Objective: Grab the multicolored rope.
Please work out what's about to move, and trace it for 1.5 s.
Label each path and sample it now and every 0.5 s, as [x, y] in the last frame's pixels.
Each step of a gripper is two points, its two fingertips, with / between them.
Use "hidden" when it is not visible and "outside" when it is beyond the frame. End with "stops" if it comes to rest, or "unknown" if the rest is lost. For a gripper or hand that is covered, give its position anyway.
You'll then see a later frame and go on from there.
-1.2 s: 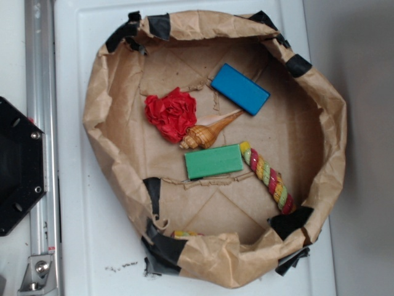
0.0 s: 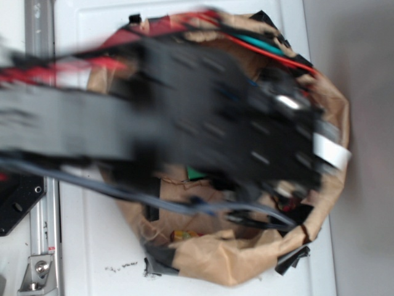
black robot gripper: [266, 102]/[245, 200] [276, 139]/[260, 224] [275, 160]/[264, 216] [270, 170]/[260, 195]

